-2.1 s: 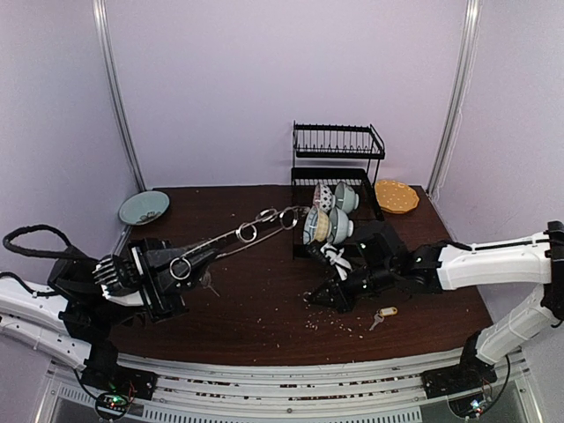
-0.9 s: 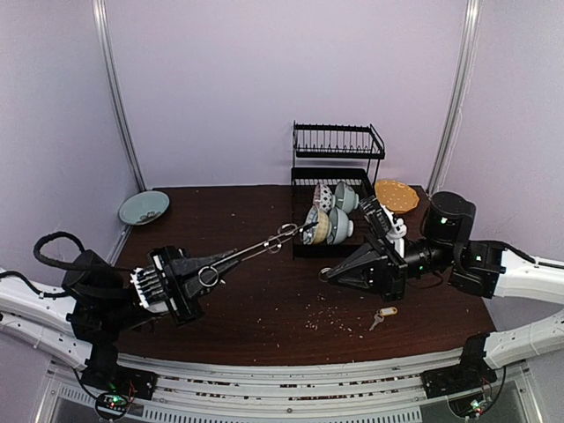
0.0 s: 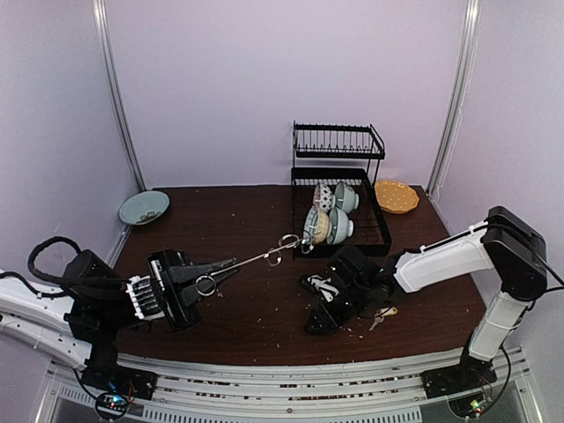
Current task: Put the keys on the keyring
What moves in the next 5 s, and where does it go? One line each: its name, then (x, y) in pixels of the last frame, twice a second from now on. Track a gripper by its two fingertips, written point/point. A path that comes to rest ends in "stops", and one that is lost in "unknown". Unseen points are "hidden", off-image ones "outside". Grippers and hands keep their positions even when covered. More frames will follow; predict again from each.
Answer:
perforated metal key holder plate: (252, 260) (256, 277) (267, 300) (274, 306) (276, 297) (277, 294) (271, 272) (272, 263) (276, 268) (278, 275) (279, 280)
silver key with black tag: (218, 293) (219, 302) hidden hidden (231, 315) (234, 314) (230, 305) (225, 310) (230, 309) (235, 309) (239, 311)
left gripper: (236, 259)/(240, 269) (235, 276)/(236, 283) (241, 298)/(241, 304) (247, 303)/(246, 308) (248, 295)/(246, 299) (250, 293)/(248, 297) (248, 266)/(252, 283) (250, 231)/(267, 286) (259, 239)/(270, 279) (268, 254)/(271, 272) (271, 260)/(272, 276)
right gripper: (306, 328)/(310, 332) (328, 277)/(329, 293) (338, 251)/(349, 283) (332, 260)/(351, 296) (329, 266)/(345, 298) (327, 273)/(338, 290) (325, 260)/(329, 268) (321, 259)/(322, 265) (321, 263)/(323, 269) (323, 270)/(324, 275) (324, 273)/(326, 278)

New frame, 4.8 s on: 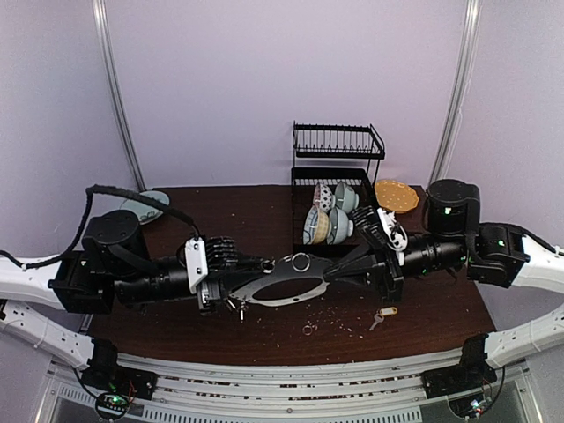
perforated metal key holder plate: (279, 279) (279, 280) (279, 280) (280, 281) (280, 281) (280, 279) (280, 276) (275, 266) (273, 251) (274, 244) (274, 242)
silver key with black tag: (238, 309) (241, 314) (242, 310) (252, 313) (241, 315) (246, 309) (264, 304) hidden hidden hidden hidden
left gripper: (273, 262)/(271, 269) (268, 257)/(273, 284) (276, 251)/(281, 292) (285, 259)/(287, 278) (290, 262)/(289, 271) (293, 260)/(292, 269) (294, 270)/(292, 278) (290, 261)/(291, 268) (287, 248)/(289, 254) (285, 242)/(288, 248) (286, 241)/(289, 247)
right gripper: (323, 273)/(325, 278) (324, 273)/(326, 278) (324, 272)/(326, 278) (321, 273)/(323, 279) (320, 273)/(322, 279) (320, 273)/(322, 278) (321, 273)/(322, 278) (334, 245)/(330, 267) (321, 248)/(321, 266) (307, 247)/(309, 259) (300, 242)/(300, 252)

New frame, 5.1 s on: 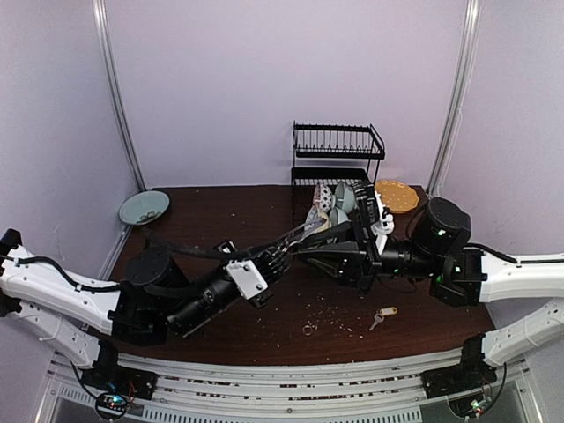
perforated metal key holder plate: (274, 241) (278, 249) (274, 261) (267, 251) (267, 249) (272, 244) (273, 244) (272, 243) (267, 238) (265, 211) (287, 242)
left gripper: (287, 241)/(290, 247) (286, 247)/(288, 253) (283, 264)/(287, 268) (277, 256)/(282, 260) (278, 254)/(284, 258) (284, 248)/(289, 252) (284, 248)/(290, 251) (283, 246)/(288, 249) (279, 241)/(285, 244) (276, 211)/(282, 215) (302, 235)/(305, 241)
right gripper: (298, 244)/(297, 254) (292, 264)/(292, 270) (289, 293)/(290, 299) (313, 265)/(315, 277) (315, 263)/(314, 276) (310, 271)/(305, 282) (306, 280)/(307, 287) (306, 280)/(306, 288) (305, 276)/(305, 289) (329, 249)/(328, 271) (344, 221)/(341, 251)

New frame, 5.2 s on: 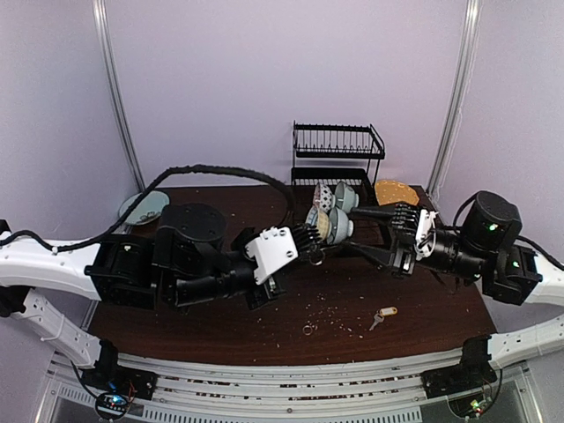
perforated metal key holder plate: (295, 253) (291, 260) (293, 270) (295, 281) (296, 290) (296, 289) (295, 288) (295, 287) (295, 289) stops
silver key with black tag: hidden (263, 306) (263, 309) (259, 314) (255, 318) (260, 320) (265, 321) (265, 320) (265, 322) stops
left gripper: (312, 243)/(314, 251) (305, 249)/(306, 256) (306, 259)/(306, 266) (310, 267)/(311, 276) (314, 273)/(315, 283) (308, 269)/(310, 281) (303, 266)/(304, 279) (310, 256)/(310, 290) (312, 252)/(313, 288) (315, 249)/(316, 286) (310, 252)/(312, 286)
right gripper: (350, 211)/(345, 243) (328, 242)/(329, 263) (321, 260)/(322, 271) (319, 272)/(320, 279) (317, 280)/(319, 286) (319, 280)/(320, 286) (320, 279)/(321, 286) (319, 278)/(321, 284) (319, 280)/(321, 286) stops

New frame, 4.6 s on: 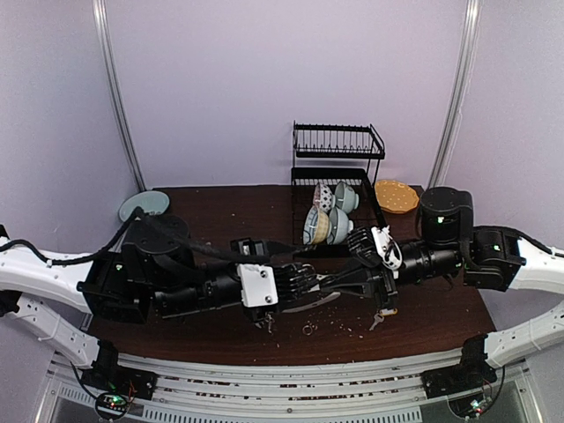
perforated metal key holder plate: (295, 292) (295, 293) (296, 292) (296, 288) (296, 287) (297, 286) (295, 286) (299, 281) (300, 274) (296, 255) (299, 262)
silver key with black tag: (266, 324) (263, 326) (263, 326) (266, 322) (265, 313) (264, 314) (260, 313) (267, 308) (270, 308) hidden hidden
left gripper: (316, 248)/(317, 286) (308, 253)/(310, 286) (305, 252)/(308, 282) (307, 249)/(312, 273) (307, 260)/(309, 270) (310, 263)/(311, 270) (308, 264)/(309, 271) (315, 261)/(314, 266) (317, 254)/(315, 259) (307, 231)/(307, 236) (303, 229)/(303, 234)
right gripper: (319, 282)/(321, 288) (319, 283)/(321, 289) (319, 281)/(321, 288) (319, 278)/(321, 284) (319, 278)/(321, 284) (320, 277)/(322, 283) (317, 277)/(319, 283) (322, 274)/(323, 280) (323, 268)/(324, 273) (310, 248)/(311, 253) (309, 249)/(307, 258)

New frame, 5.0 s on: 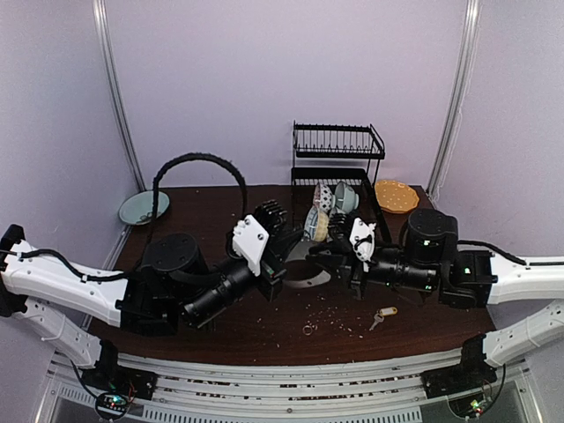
perforated metal key holder plate: (300, 263) (321, 273) (314, 283) (308, 293) (306, 296) (311, 288) (312, 281) (315, 271) (317, 264) stops
silver key with black tag: hidden (303, 303) (289, 309) (275, 315) (269, 322) (276, 330) (282, 308) (290, 289) stops
left gripper: (302, 229)/(302, 234) (307, 247)/(307, 252) (304, 259)/(304, 264) (301, 270)/(301, 276) (302, 273)/(303, 282) (311, 262)/(313, 276) (318, 259)/(318, 267) (321, 256)/(321, 263) stops
right gripper: (309, 249)/(307, 258) (332, 235)/(328, 277) (326, 254)/(324, 283) (320, 273)/(319, 289) (319, 283)/(319, 290) (327, 277)/(328, 284) (329, 272)/(330, 278) (325, 263)/(326, 269) stops

